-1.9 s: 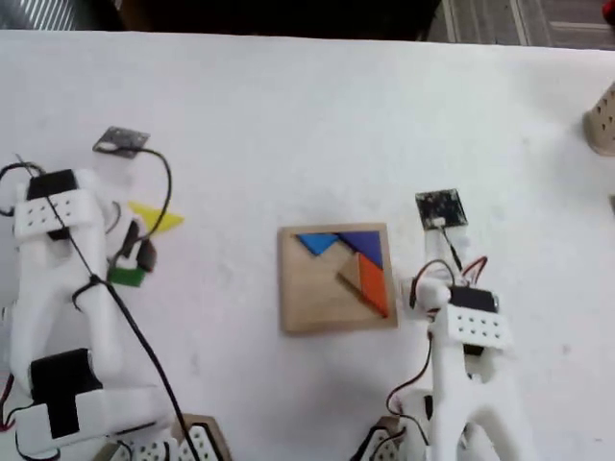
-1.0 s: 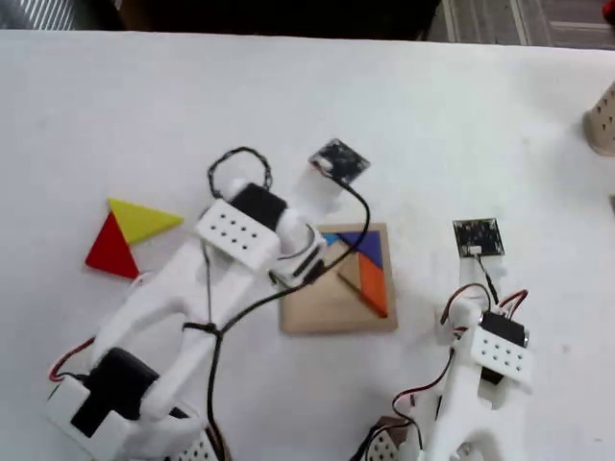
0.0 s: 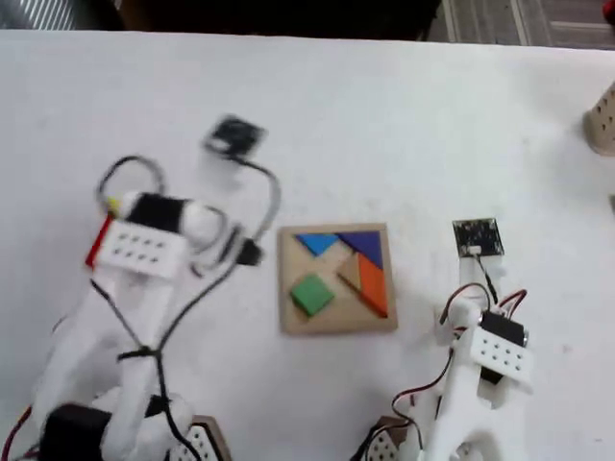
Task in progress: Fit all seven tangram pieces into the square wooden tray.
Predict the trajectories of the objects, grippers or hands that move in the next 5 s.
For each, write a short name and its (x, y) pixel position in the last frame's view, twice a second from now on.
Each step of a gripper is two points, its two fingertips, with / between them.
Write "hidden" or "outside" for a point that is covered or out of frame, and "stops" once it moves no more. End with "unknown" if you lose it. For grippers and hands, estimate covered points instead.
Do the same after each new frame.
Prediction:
green square piece: (311, 294) (311, 294) hidden (311, 294) (315, 288) (316, 286) (314, 284) (312, 280) stops
left gripper: (256, 261)/(205, 248) (160, 250)/(119, 250) stops
right gripper: (449, 315)/(460, 317) (391, 307)/(403, 303) (309, 329)/(319, 322) (311, 316)/(321, 309) (321, 310)/(331, 304) (329, 305)/(338, 298) (328, 302)/(338, 296) (326, 299)/(336, 292) (327, 301)/(337, 294) (327, 301)/(337, 294) (329, 294)/(339, 288)

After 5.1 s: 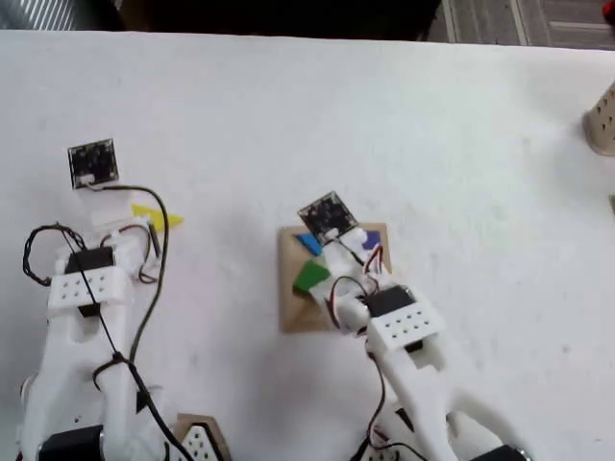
right gripper: (331, 293)/(340, 287) (318, 302)/(327, 294) (302, 283)/(316, 277) (298, 271)/(313, 265) (312, 280)/(324, 273) (323, 291)/(332, 284) (330, 298)/(339, 292) (335, 286)/(345, 280) stops

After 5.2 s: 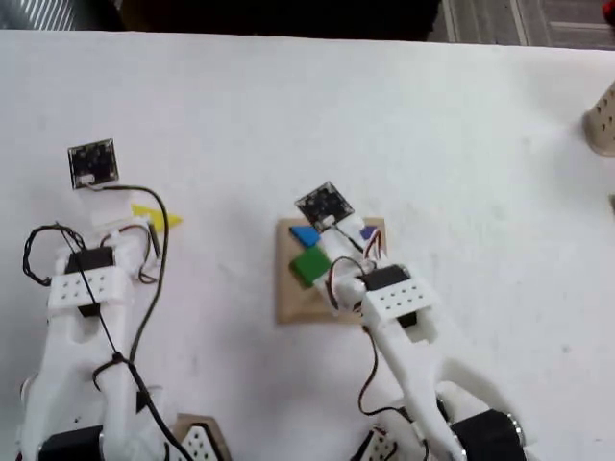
green square piece: (310, 266) (310, 265) (309, 266) (309, 266) (309, 266) (309, 266) (309, 266) (316, 261) (324, 255) hidden hidden
right gripper: (332, 284)/(342, 279) (331, 263)/(341, 257) (335, 265)/(345, 259) (335, 265)/(344, 259) (332, 263)/(342, 257) (338, 276)/(348, 270) (301, 291)/(310, 283) (307, 286)/(317, 279) (317, 279)/(327, 273) (312, 275)/(322, 269) (319, 270)/(329, 264)

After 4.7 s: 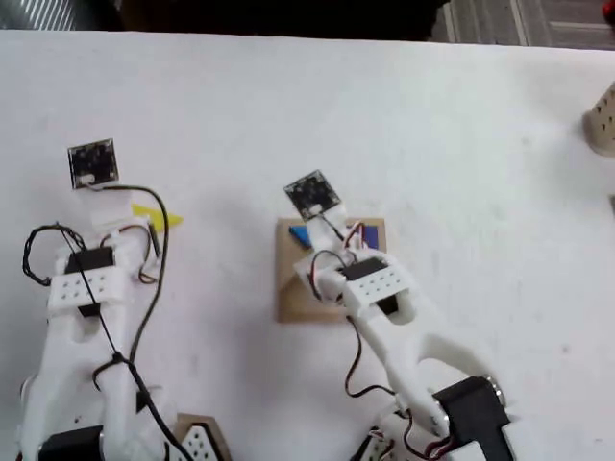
green square piece: hidden (328, 252) (331, 250) (335, 244) stops
left gripper: (155, 249)/(116, 252) (155, 249)/(116, 252) (155, 249)/(116, 252) (155, 249)/(116, 252) (137, 246)/(100, 254) (115, 243)/(80, 257) (100, 242)/(65, 261) (108, 248)/(70, 267) (113, 253)/(76, 272) (119, 253)/(80, 272) (125, 252)/(83, 271)
right gripper: (314, 270)/(324, 263) (322, 271)/(332, 265) (333, 283)/(343, 277) (341, 278)/(350, 272) (360, 284)/(370, 280) (382, 296)/(393, 292) (400, 304)/(411, 303) stops

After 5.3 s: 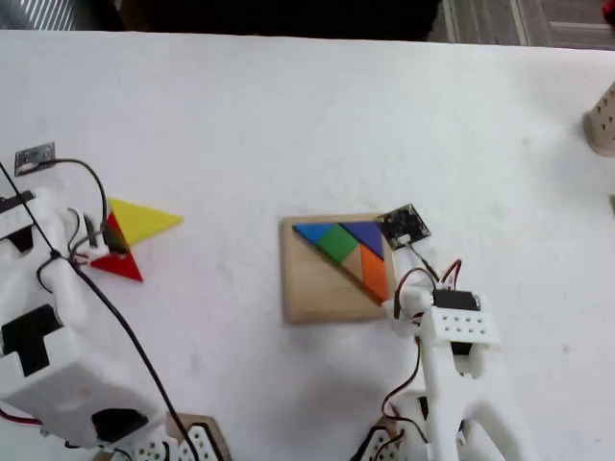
large red triangle: (113, 252) (113, 252) (113, 252) (113, 252) (113, 252) (110, 254) (101, 255) stops
left gripper: (128, 252)/(85, 270) (121, 257)/(82, 274) (117, 255)/(80, 272) (114, 253)/(78, 270) (114, 252)/(78, 269) (133, 256)/(86, 269) (118, 248)/(77, 268) (120, 241)/(75, 269) (123, 235)/(74, 270) (114, 242)/(69, 273) (112, 249)/(70, 275)

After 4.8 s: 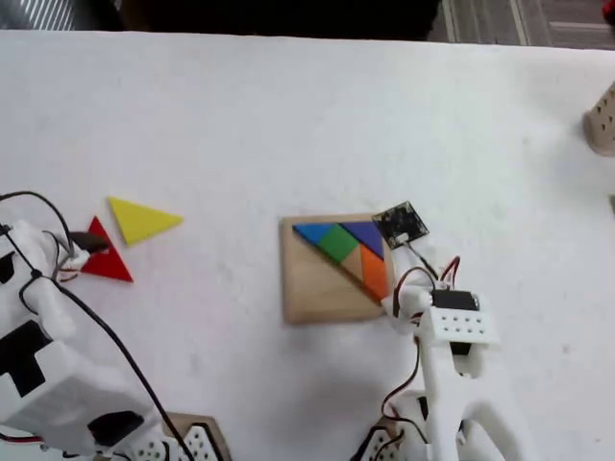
left gripper: (109, 246)/(66, 276) (117, 253)/(76, 275) (124, 253)/(78, 271) (121, 251)/(74, 278) (125, 271)/(81, 275) (134, 273)/(84, 274) (132, 270)/(84, 274) (139, 280)/(88, 279) (146, 276)/(91, 278) (141, 267)/(87, 277) (136, 275)/(83, 283)

